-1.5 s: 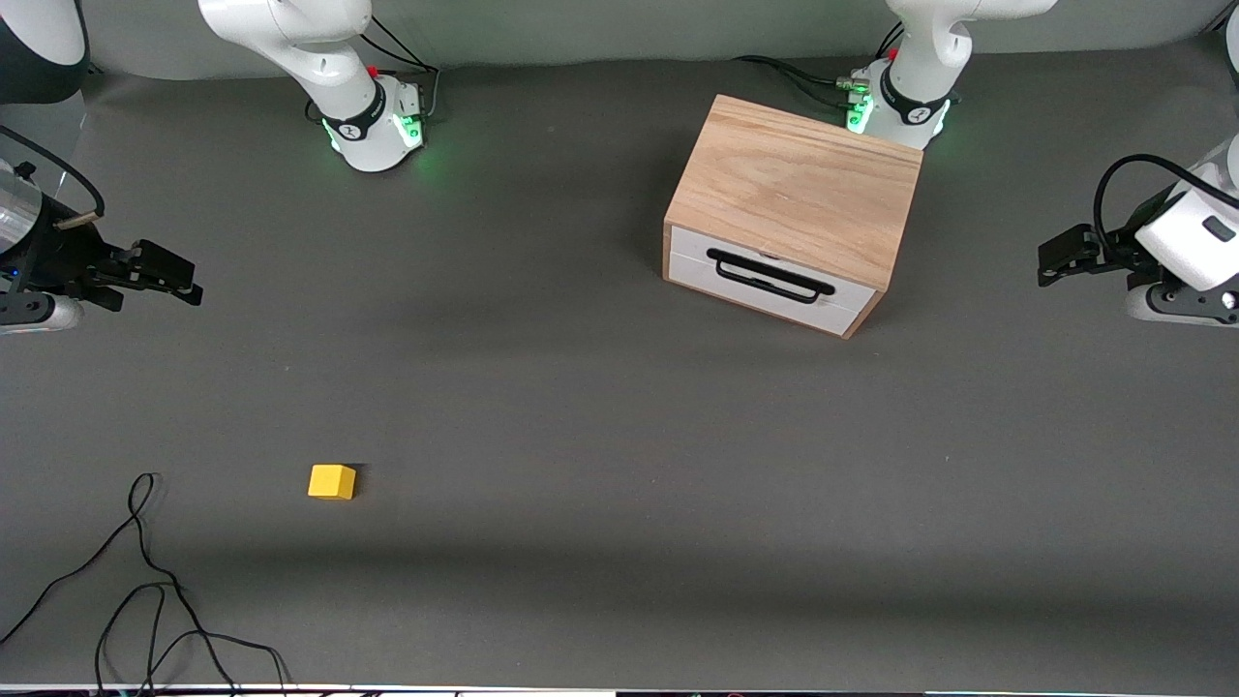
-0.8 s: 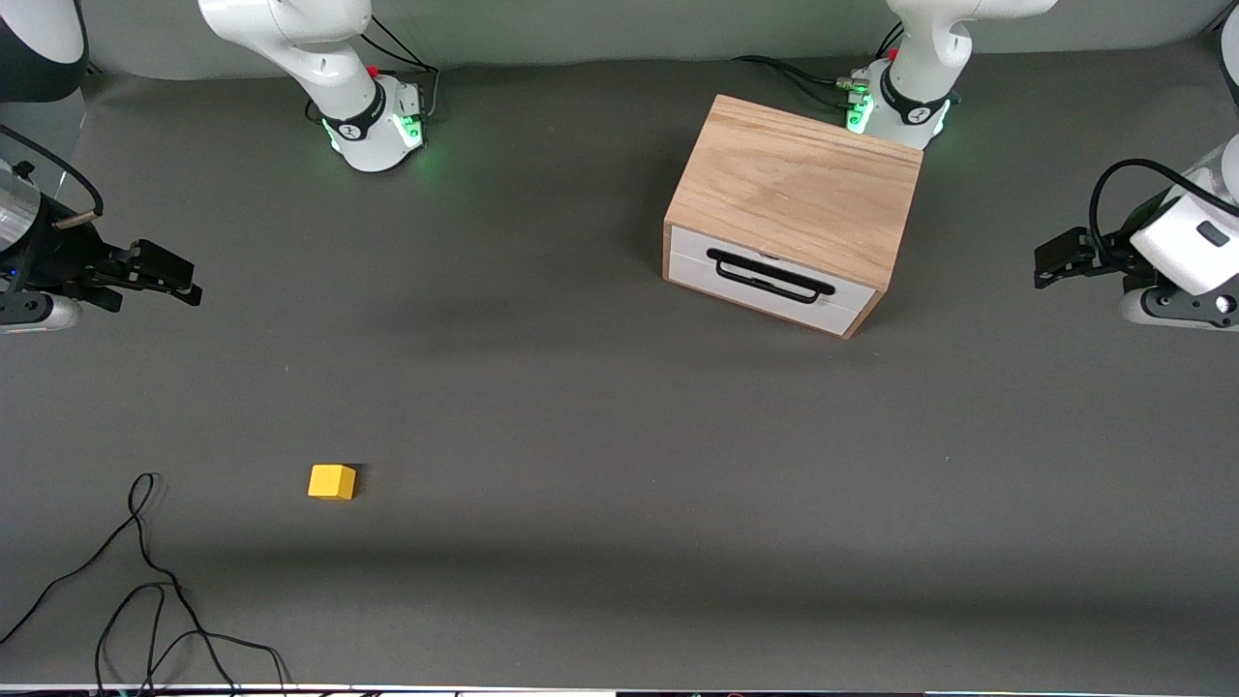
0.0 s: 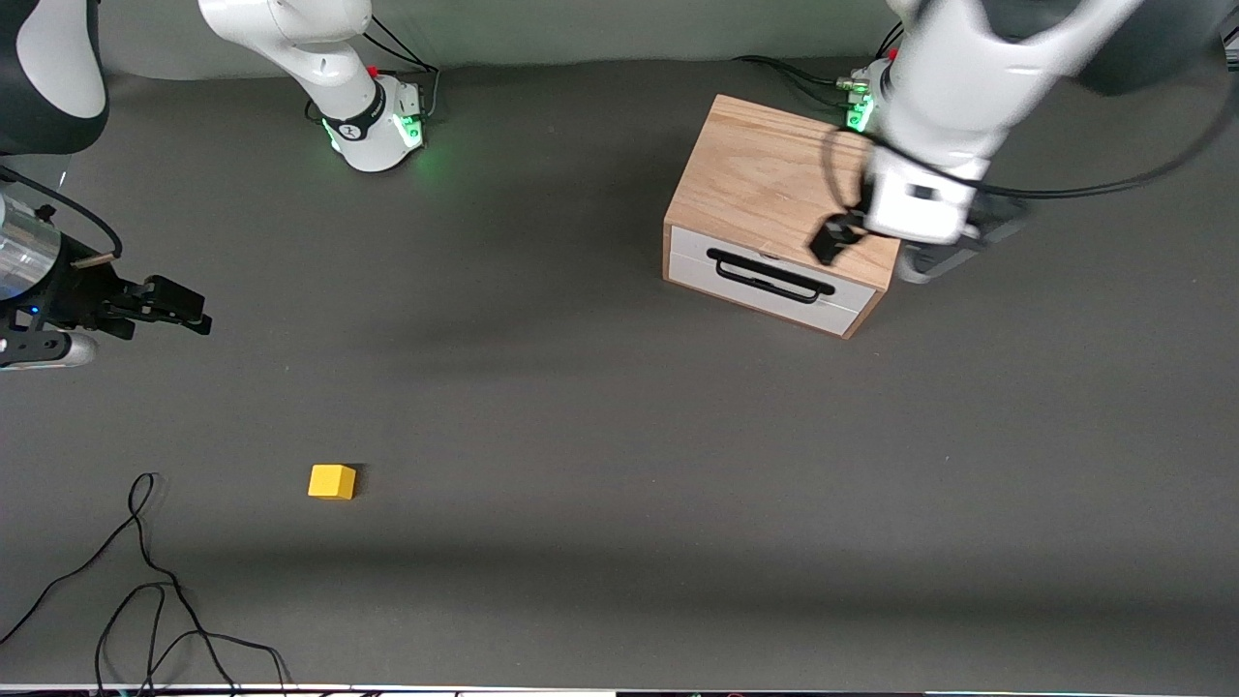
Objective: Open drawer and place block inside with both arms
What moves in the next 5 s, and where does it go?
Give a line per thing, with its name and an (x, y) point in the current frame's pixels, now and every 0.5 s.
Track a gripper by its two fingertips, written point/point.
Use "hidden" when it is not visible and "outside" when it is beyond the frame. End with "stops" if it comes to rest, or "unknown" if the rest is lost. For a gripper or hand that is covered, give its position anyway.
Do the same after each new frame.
white-fronted wooden drawer: (784, 238) (784, 238) (784, 238) (784, 238) (784, 238) (784, 238) (783, 242) (778, 254) (772, 269) (766, 284) (758, 304)
robot's left gripper: (827, 261)/(889, 223) (748, 282)/(784, 225) (755, 323)/(784, 265) (743, 338)/(769, 286) (743, 331)/(768, 282) (742, 331)/(766, 282) (742, 337)/(767, 289) (738, 359)/(759, 309) (728, 384)/(747, 333) (727, 399)/(743, 347) (726, 421)/(739, 367)
robot's right gripper: (135, 332)/(205, 328) (120, 335)/(190, 333) (126, 350)/(195, 348) (133, 358)/(201, 355) (169, 376)/(238, 370) (174, 383)/(242, 378) (177, 384)/(245, 378) (185, 387)/(252, 382) (200, 398)/(265, 388) (196, 422)/(261, 413) (254, 465)/(309, 460)

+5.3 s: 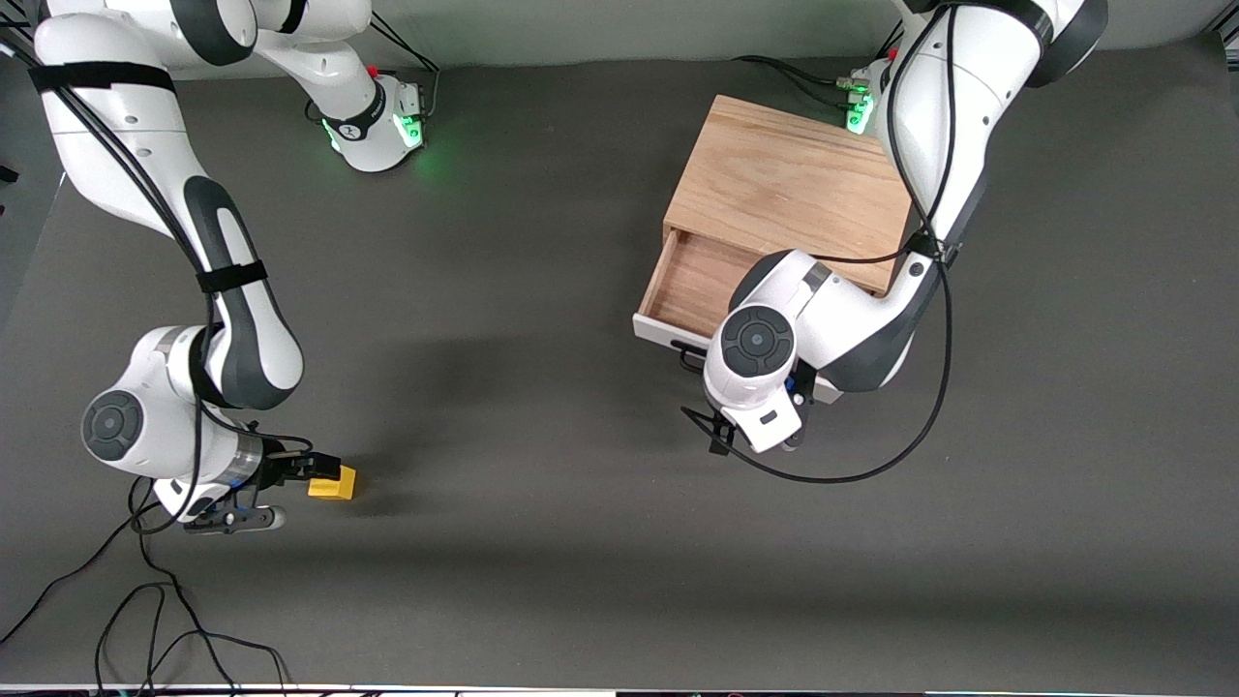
yellow block: (331, 482) (331, 482) (330, 483) (356, 467) (451, 417) (598, 342) (709, 304) (723, 305) stops
robot's left gripper: (720, 436)/(732, 381) (715, 445)/(726, 390) (741, 436)/(759, 375) (884, 371)/(930, 315) (1004, 301)/(1076, 273) (1038, 278)/(1119, 277) (1032, 282)/(1112, 285) (1035, 285)/(1115, 288) (1045, 294)/(1126, 300) stops
robot's right gripper: (284, 478)/(335, 474) (302, 479)/(351, 476) (315, 481)/(348, 479) (331, 480)/(361, 479) (408, 407)/(447, 408) (573, 331)/(612, 337) (707, 302)/(741, 308) (703, 306)/(735, 314) (706, 305)/(737, 314) (703, 294)/(758, 309) (624, 296)/(688, 314)

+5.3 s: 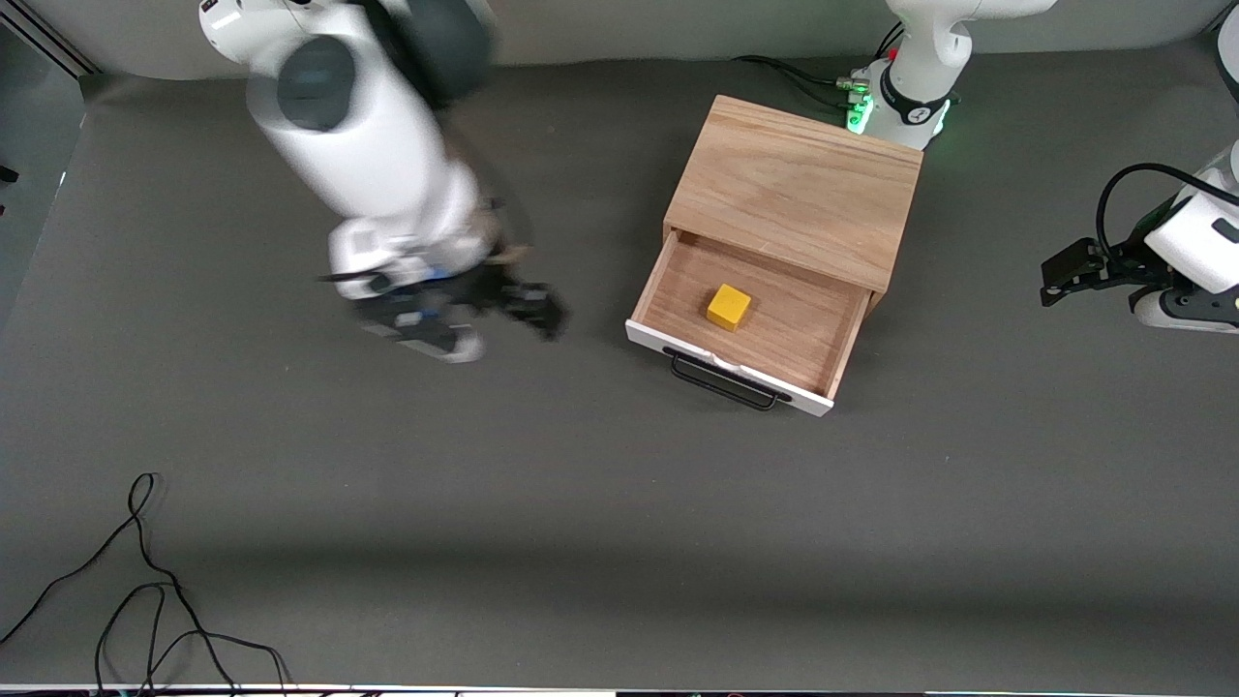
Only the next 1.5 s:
robot's left gripper: (1047, 299)/(1130, 305) (1047, 296)/(1128, 302) (1046, 274)/(1127, 279) (1049, 271)/(1130, 276)
robot's right gripper: (492, 311)/(555, 335) (226, 331)/(291, 341) (134, 298)/(200, 303) (153, 281)/(223, 280)

